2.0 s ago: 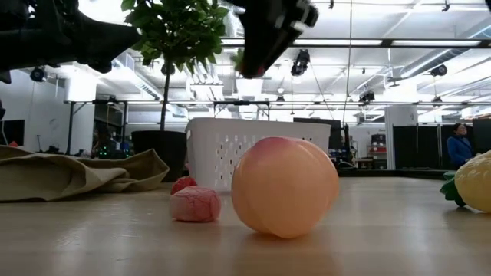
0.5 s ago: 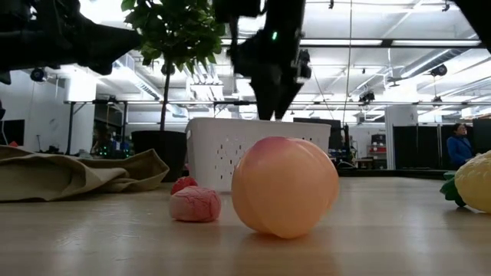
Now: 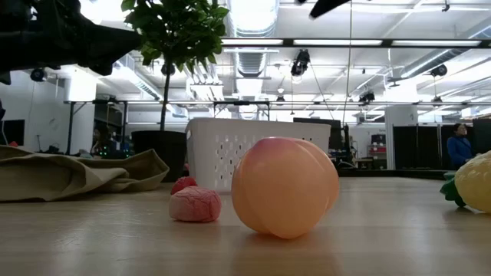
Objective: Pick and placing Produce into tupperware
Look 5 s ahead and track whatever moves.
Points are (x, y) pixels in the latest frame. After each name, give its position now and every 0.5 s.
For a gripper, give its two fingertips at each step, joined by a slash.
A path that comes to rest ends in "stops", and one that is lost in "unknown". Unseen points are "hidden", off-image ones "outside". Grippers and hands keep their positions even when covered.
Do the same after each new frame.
yellow toy pineapple: (483, 182) (483, 182) (483, 182) (483, 182) (483, 182) (483, 182) (482, 182) (477, 177) (433, 132) (370, 69) (361, 34)
robot's right gripper: (297, 7)/(310, 18) outside/(392, 26) (448, 36)/(489, 52) (468, 53)/outside (454, 118)/outside (456, 178)/outside (472, 214)/outside (486, 210)/outside (440, 157)/(471, 160) (342, 80)/(359, 91) (356, 59)/(360, 72)

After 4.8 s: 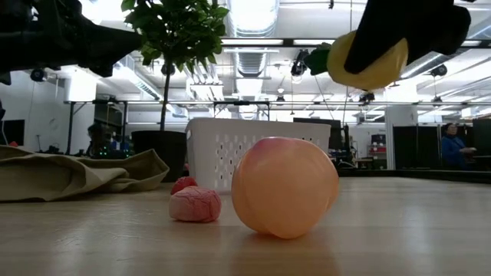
yellow toy pineapple: (362, 60) (361, 4) (306, 5) (278, 61) (269, 109) (269, 123) (261, 137) (247, 166) stops
robot's left gripper: (139, 44)/(136, 40) (139, 44)/(136, 40) (139, 44)/(136, 40) (139, 44)/(136, 41) (139, 44)/(136, 41) (139, 46)/(136, 42) (140, 46)/(137, 43) (140, 48)/(137, 44) (140, 48)/(137, 45) (141, 48)/(138, 44) (139, 34)/(136, 29)
robot's right gripper: (348, 75)/(356, 86) outside/(358, 21) (301, 8)/(303, 21) (276, 68)/(279, 72) (269, 121)/(273, 122) (267, 134)/(272, 134) (266, 134)/(274, 134) (265, 111)/(275, 116) outside/(293, 33) outside outside

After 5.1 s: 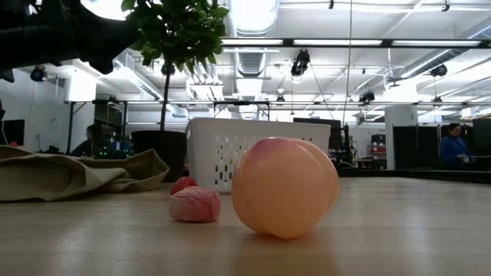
dark red toy fruit: hidden hidden hidden hidden hidden hidden (426, 79) (303, 74) hidden hidden hidden
robot's right gripper: outside outside outside outside outside outside (400, 133)/(398, 133) (286, 81)/(288, 82) (260, 107)/(262, 108) (263, 110)/(269, 113) (274, 28)/(276, 39)

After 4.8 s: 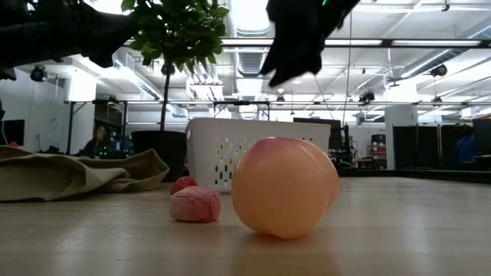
soft toy peach: (285, 187) (285, 187) (285, 187) (285, 187) (285, 187) (285, 187) (285, 187) (283, 185) (280, 182) (278, 174) (272, 154)
robot's left gripper: (138, 28)/(136, 23) (140, 32)/(138, 27) (141, 30)/(139, 26) (141, 28)/(139, 24) (143, 34)/(141, 30) (146, 41)/(143, 36) (148, 47)/(146, 43) stops
robot's right gripper: (262, 79)/(269, 88) outside (348, 4)/(336, 22) outside/(303, 27) (303, 51)/(259, 92) (282, 154)/(252, 153) (284, 212)/(255, 188) (274, 206)/(257, 189) (273, 203)/(258, 190) (274, 203)/(259, 190) (276, 198)/(260, 187)

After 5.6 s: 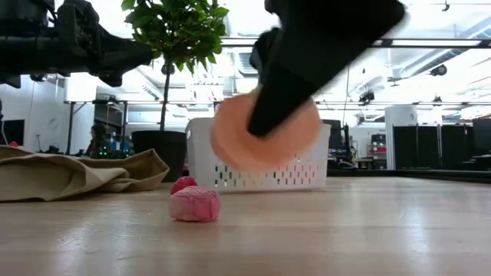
soft toy peach: (265, 130) (253, 84) (265, 92) (283, 122) (285, 153) (285, 164) stops
robot's left gripper: (148, 48)/(146, 43) (149, 48)/(146, 44) (149, 48)/(146, 44) (148, 48)/(146, 43) (148, 48)/(146, 43) (149, 48)/(146, 44) (151, 56)/(149, 52) (152, 57)/(150, 53) (149, 43)/(148, 40) (150, 45)/(149, 41) (167, 37)/(164, 29)
robot's right gripper: (257, 139)/(248, 143) (238, 52)/(236, 63) (260, 96)/(260, 98) (282, 126)/(279, 127) (278, 127)/(277, 129) (257, 6)/(250, 33) outside/(338, 14) (384, 13)/(369, 33) (375, 46)/(375, 46) (381, 57)/(381, 57) (382, 52)/(382, 52)

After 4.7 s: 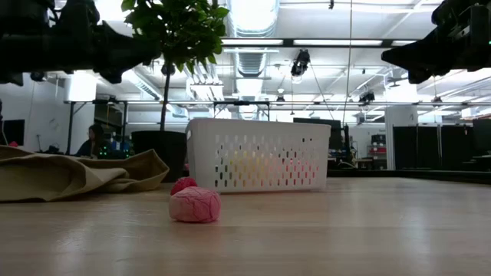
yellow toy pineapple: (247, 166) (247, 166) (247, 166) (247, 166) (247, 166) (249, 166) (253, 166) stops
small red berry: (184, 189) (184, 189) (184, 189) (184, 189) (184, 189) (184, 189) (185, 189) (185, 189) (184, 189) (179, 186) (187, 136)
robot's left gripper: (151, 44)/(150, 40) (177, 34)/(169, 26) (178, 1)/outside (178, 36)/(165, 30) (178, 110)/(159, 111) (191, 148)/(177, 153) (198, 176)/(183, 184) (196, 182)/(180, 190) (195, 183)/(187, 188) (190, 181)/(184, 184) (192, 141)/(186, 140)

